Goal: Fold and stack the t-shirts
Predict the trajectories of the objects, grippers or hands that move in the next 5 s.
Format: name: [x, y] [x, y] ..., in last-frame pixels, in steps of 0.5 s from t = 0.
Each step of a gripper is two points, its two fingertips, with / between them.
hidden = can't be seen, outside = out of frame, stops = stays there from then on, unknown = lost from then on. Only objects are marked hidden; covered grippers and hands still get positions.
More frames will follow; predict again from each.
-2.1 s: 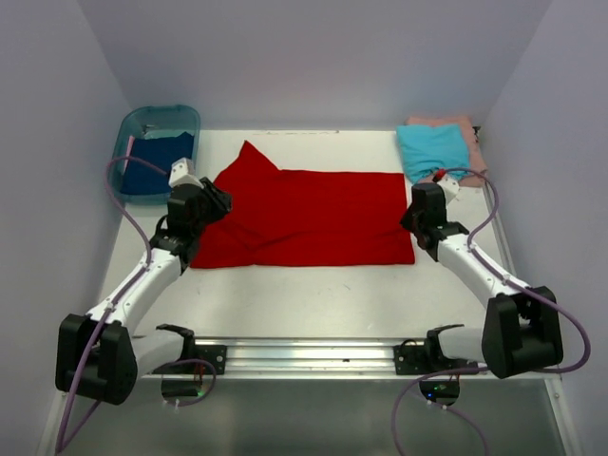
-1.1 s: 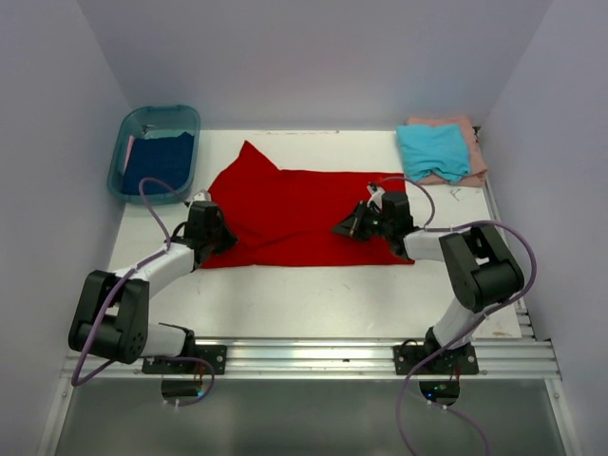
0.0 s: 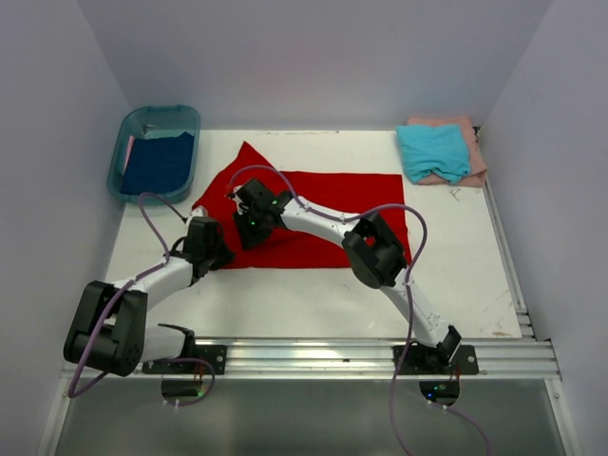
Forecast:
robot's right gripper: [245, 248]/[249, 245] [250, 245]/[250, 245] [257, 219]/[257, 219] [273, 214]/[285, 210] [268, 209]/[278, 204] [239, 223]/[239, 223] [231, 248]/[231, 248] [232, 239]/[232, 239] [246, 213]/[246, 213] [268, 189]/[268, 189] [288, 184]/[288, 184]

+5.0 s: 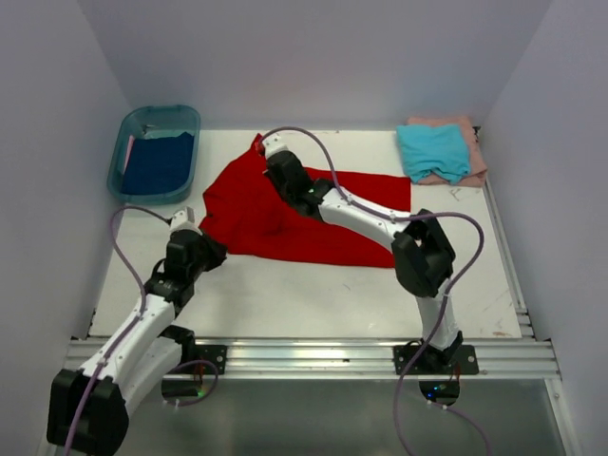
red t-shirt: [304, 210] [304, 210] [304, 210] [304, 211] [302, 213] [301, 217] [302, 223] [304, 229] [306, 232] [289, 242] [288, 243]
robot's left gripper: [225, 246]/[225, 246] [238, 226]/[238, 226] [235, 231]/[235, 231] [230, 236]/[230, 236] [229, 244]/[229, 244] [223, 264]/[223, 264] [222, 278]/[222, 278] [238, 249]/[238, 249] [236, 254]/[236, 254] [224, 282]/[224, 282] [220, 200]/[230, 195]
robot's right gripper: [288, 181]/[288, 181] [329, 213]/[329, 213] [354, 238]/[354, 238] [385, 246]/[385, 246] [385, 255]/[385, 255] [385, 261]/[385, 261] [385, 274]/[385, 274] [383, 282]/[383, 282] [384, 279]/[384, 279] [378, 271]/[378, 271] [373, 266]/[373, 266]

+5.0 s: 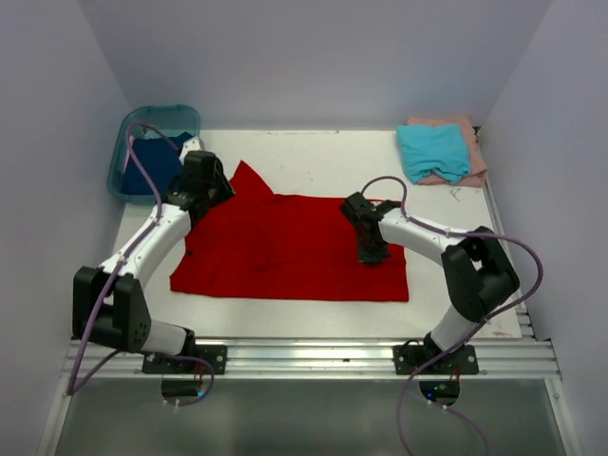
robot's left gripper: [220, 194]/[230, 189] [222, 175]/[237, 169] [229, 165]/[242, 160] [240, 164]/[247, 159] [248, 155]/[250, 151] [240, 160]/[244, 156] [241, 159]/[246, 157] [251, 158]/[256, 156] [242, 161]/[251, 158] [233, 150]/[245, 145] [238, 161]/[250, 157]
robot's right gripper: [372, 265]/[372, 265] [353, 254]/[367, 253] [357, 260]/[371, 259] [359, 262]/[371, 261] stops

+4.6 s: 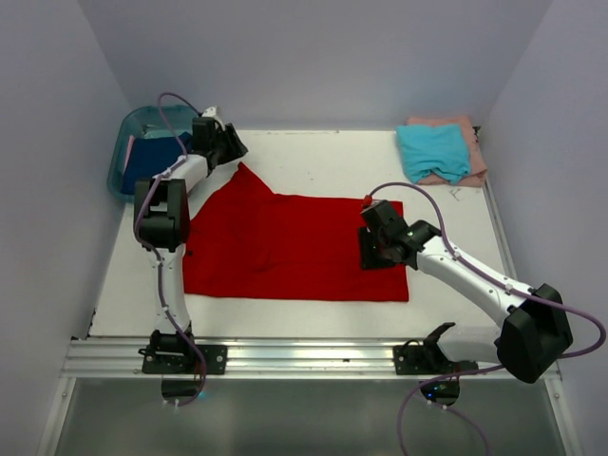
red t-shirt: [288, 243] [288, 243] [288, 243] [288, 242] [289, 242] [294, 248] [296, 252] [296, 254] [295, 255] [293, 258] [288, 263]
robot's left gripper: [234, 154]/[246, 150] [238, 161]/[249, 158] [241, 162]/[245, 161] [250, 163]/[250, 163] [239, 143]/[239, 143] [232, 198]/[232, 198] [227, 221]/[227, 221] [225, 231]/[225, 231] [216, 232]/[216, 232] [207, 232]/[207, 232] [200, 237]/[200, 237]
robot's right gripper: [361, 265]/[371, 264] [362, 265]/[371, 264] [363, 267]/[372, 266] [367, 265]/[375, 264] [384, 239]/[410, 242] [394, 215]/[419, 223] [391, 200]/[406, 206] [396, 204]/[399, 206] [406, 201]/[406, 201] [400, 229]/[400, 229] [405, 246]/[405, 246]

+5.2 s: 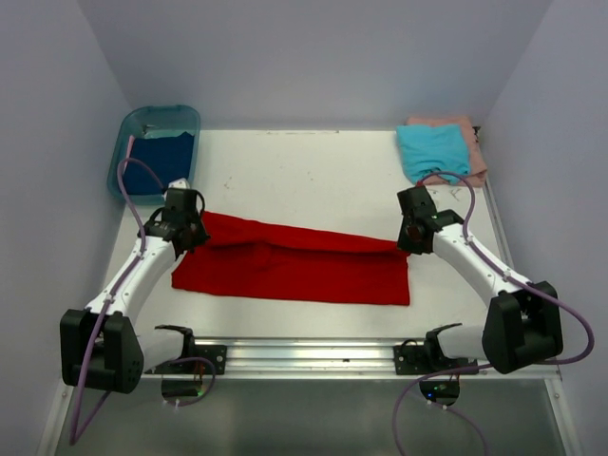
robot's left gripper: [199, 238]/[199, 238] [197, 245]/[202, 244] [192, 226]/[216, 217] [240, 218]/[254, 212] [250, 224]/[256, 221] [250, 231]/[250, 231] [249, 237]/[249, 237] [250, 257]/[250, 257] [262, 260]/[262, 260] [222, 229]/[228, 227] [216, 241]/[216, 241]
robot's right gripper: [408, 249]/[408, 249] [393, 254]/[420, 259] [383, 232]/[409, 238] [359, 228]/[374, 230] [363, 233]/[376, 235] [365, 236]/[377, 238] [366, 237]/[378, 239] [366, 237]/[379, 239] [347, 247]/[360, 247] [292, 245]/[310, 238] [267, 238]/[267, 238]

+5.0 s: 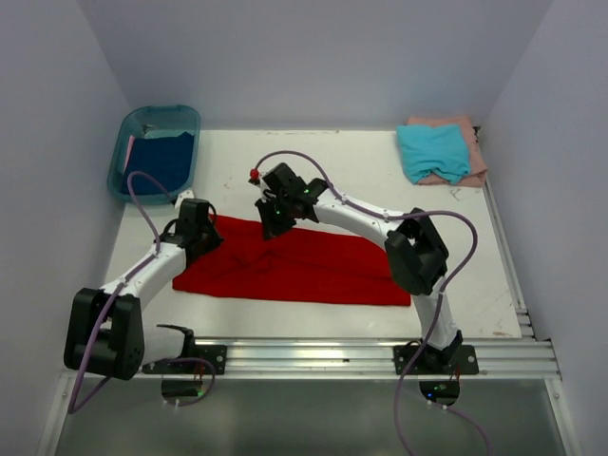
red t-shirt: [289, 265] [288, 264] [288, 264] [288, 264] [288, 264] [288, 264] [288, 264] [288, 264] [290, 263] [297, 260] [304, 257]
robot's left gripper: [216, 240]/[216, 240] [221, 237]/[221, 237] [225, 239]/[225, 239] [225, 239]/[225, 239] [224, 239]/[224, 239] [224, 239]/[224, 239] [224, 239]/[224, 239] [227, 226]/[227, 226] [234, 257]/[234, 257] [236, 262]/[236, 262] [242, 244]/[242, 244]
robot's right gripper: [265, 238]/[265, 238] [243, 252]/[249, 248] [240, 248]/[246, 244] [247, 255]/[252, 252] [254, 253]/[254, 253] [257, 252]/[257, 252] [274, 284]/[277, 282] [298, 254]/[298, 254] [346, 237]/[346, 237] [344, 252]/[344, 252] [343, 258]/[343, 258]

